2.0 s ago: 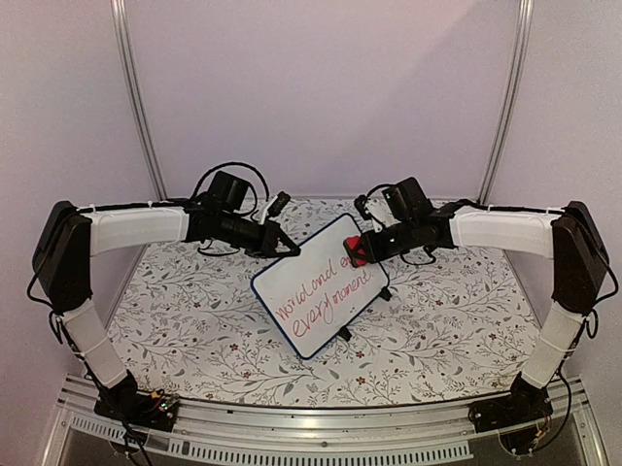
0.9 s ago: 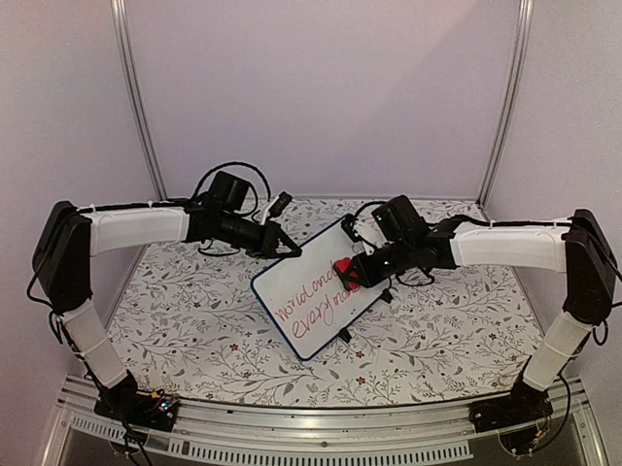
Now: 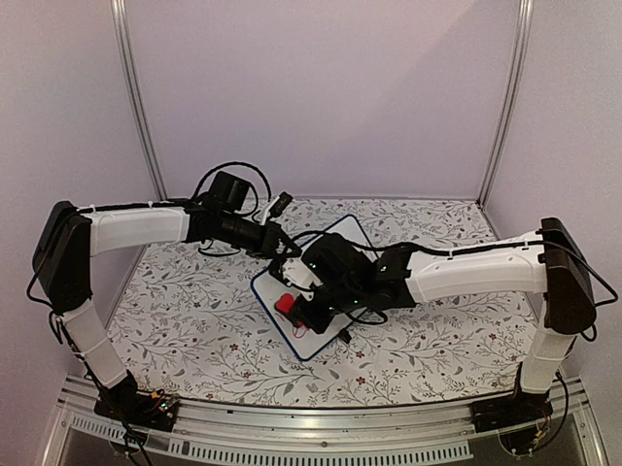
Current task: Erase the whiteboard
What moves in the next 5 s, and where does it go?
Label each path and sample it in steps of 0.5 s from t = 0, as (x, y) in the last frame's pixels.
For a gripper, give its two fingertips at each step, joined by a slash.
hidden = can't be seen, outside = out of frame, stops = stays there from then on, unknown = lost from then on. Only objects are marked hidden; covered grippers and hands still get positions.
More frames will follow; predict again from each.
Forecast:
red and black eraser: (290, 310) (288, 312) (287, 313) (289, 319) (296, 330) (294, 327) (283, 308) (272, 286) (285, 298) (303, 315) (305, 317)
robot's right gripper: (291, 315)/(295, 309) (285, 315)/(289, 310) (287, 319)/(291, 313) (291, 324)/(295, 318) (299, 335)/(303, 329) (298, 332)/(302, 326) (284, 310)/(289, 304) (271, 287)/(276, 282) (285, 300)/(290, 295) (306, 319)/(310, 314) (308, 321)/(313, 316)

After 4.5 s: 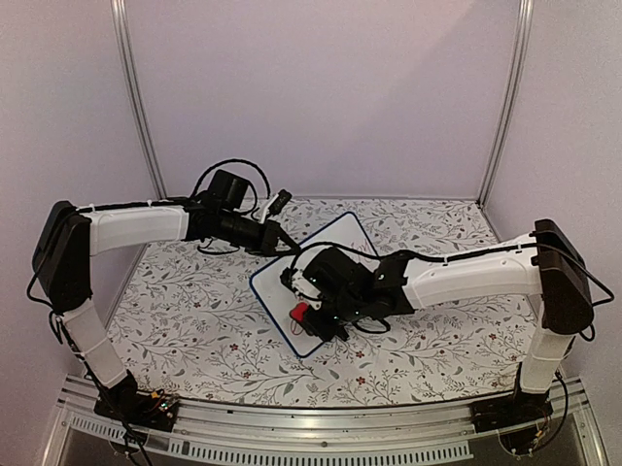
red and black eraser: (304, 317) (305, 317) (304, 324) (296, 324) (296, 326) (299, 328) (292, 319) (274, 287) (308, 280) (310, 293) (311, 306)
robot's right gripper: (307, 321)/(312, 316) (308, 321)/(313, 316) (305, 329)/(309, 324) (299, 331)/(303, 325) (293, 324)/(297, 318) (303, 330)/(308, 325) (296, 322)/(300, 316) (275, 286)/(279, 280) (312, 284)/(317, 279) (316, 304)/(321, 299) (313, 313)/(318, 308)

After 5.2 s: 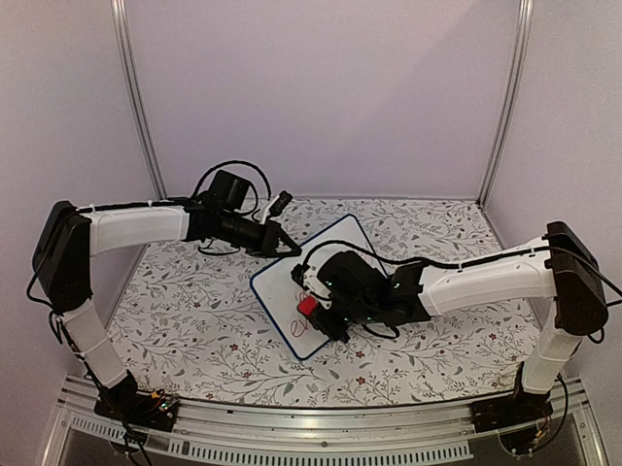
red and black eraser: (312, 311) (311, 311) (303, 302) (296, 292) (297, 283) (314, 304) (321, 310) (311, 290) (312, 287) (321, 298) (323, 296)
robot's right gripper: (313, 315)/(318, 310) (312, 314)/(317, 310) (307, 307)/(311, 302) (297, 291)/(302, 286) (297, 285)/(302, 281) (318, 309)/(322, 305) (324, 313)/(329, 309) (310, 292)/(315, 288) (310, 286)/(315, 282) (323, 301)/(328, 297) (319, 280)/(324, 277)

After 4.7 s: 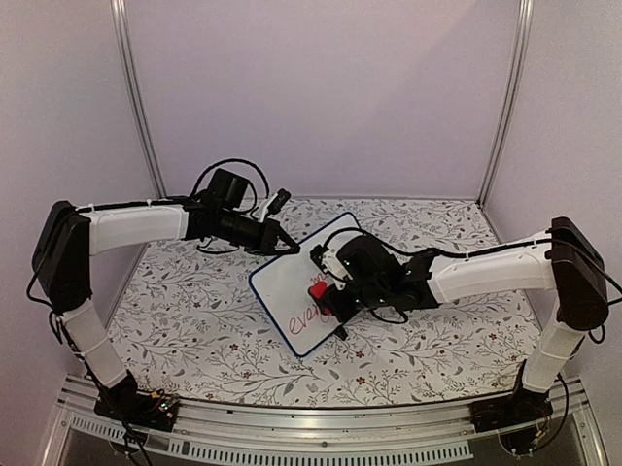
red and black eraser: (321, 297) (325, 295) (328, 293) (317, 302) (318, 306) (329, 293) (340, 281) (330, 285) (326, 285) (339, 271) (340, 261)
robot's right gripper: (323, 299)/(328, 295) (318, 276)/(323, 273) (330, 295)/(335, 292) (324, 302)/(328, 299) (316, 314)/(321, 310) (333, 291)/(337, 289) (345, 278)/(350, 276) (335, 282)/(339, 280) (326, 290)/(330, 287) (346, 268)/(351, 267) (340, 262)/(346, 260)

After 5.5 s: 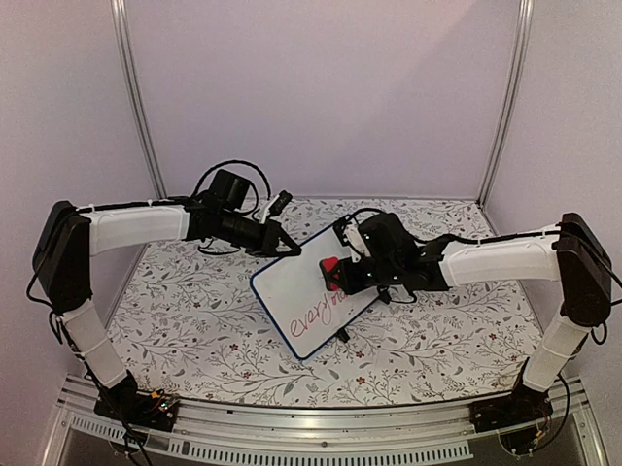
red and black eraser: (330, 273) (334, 283) (337, 294) (328, 280) (327, 272) (338, 282) (341, 276) (336, 260) (343, 265) (352, 277) (348, 265)
robot's right gripper: (330, 277)/(335, 275) (334, 287)/(339, 285) (337, 299)/(342, 297) (327, 280)/(332, 277) (328, 275)/(333, 272) (344, 295)/(349, 292) (342, 276)/(347, 273) (336, 258)/(341, 256) (340, 260)/(345, 258) (355, 282)/(360, 279) (348, 267)/(353, 264)

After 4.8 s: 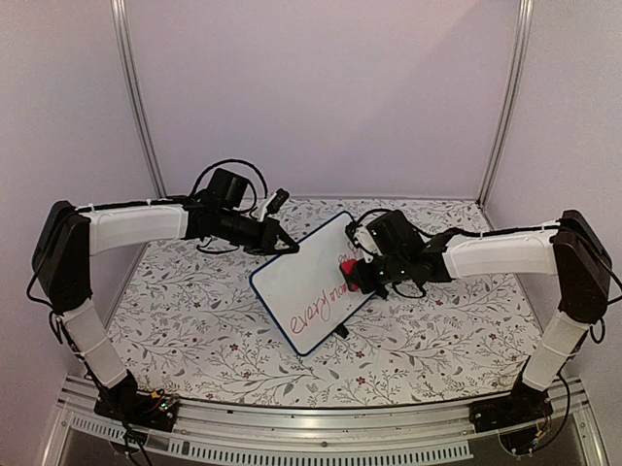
red and black eraser: (351, 275) (346, 253) (351, 260) (359, 274) (354, 266) (348, 258) (345, 253) (353, 256) (360, 260) (362, 263) (365, 267)
robot's right gripper: (352, 276)/(357, 273) (346, 254)/(351, 252) (347, 250)/(352, 248) (359, 276)/(364, 274) (356, 278)/(361, 276) (347, 258)/(352, 256) (346, 255)/(352, 253) (360, 276)/(365, 274) (360, 256)/(365, 254) (356, 245)/(361, 243) (364, 267)/(369, 265)

